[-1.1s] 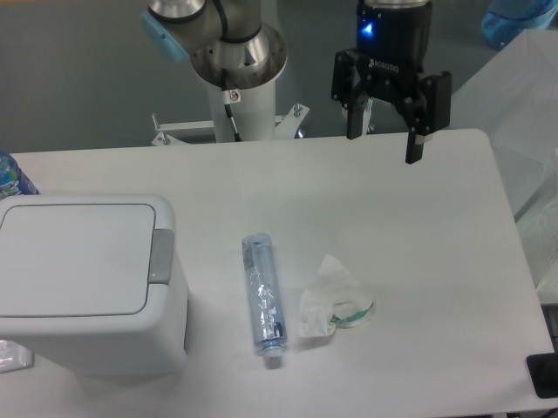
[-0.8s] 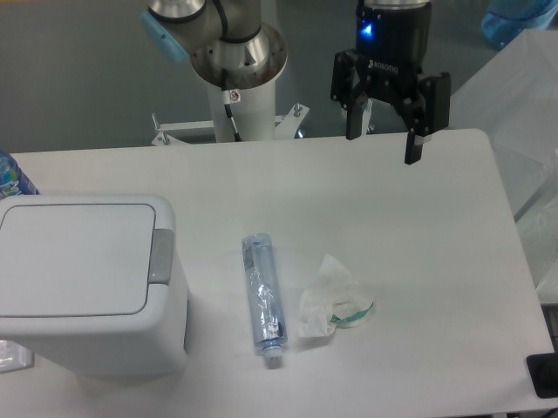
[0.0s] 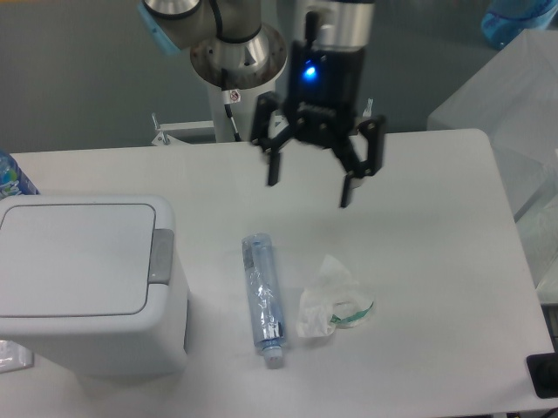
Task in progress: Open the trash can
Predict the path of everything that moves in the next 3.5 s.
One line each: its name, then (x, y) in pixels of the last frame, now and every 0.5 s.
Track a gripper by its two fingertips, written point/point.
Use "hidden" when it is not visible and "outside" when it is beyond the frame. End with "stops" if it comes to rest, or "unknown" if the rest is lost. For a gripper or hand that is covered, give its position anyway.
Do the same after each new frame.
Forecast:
gripper: (347, 203)/(278, 183) (282, 244)/(209, 231) (247, 260)/(177, 246) (240, 263)/(172, 249) (234, 267)/(166, 253) (233, 272)/(166, 258) (231, 276)/(165, 261) (232, 276)/(166, 262)

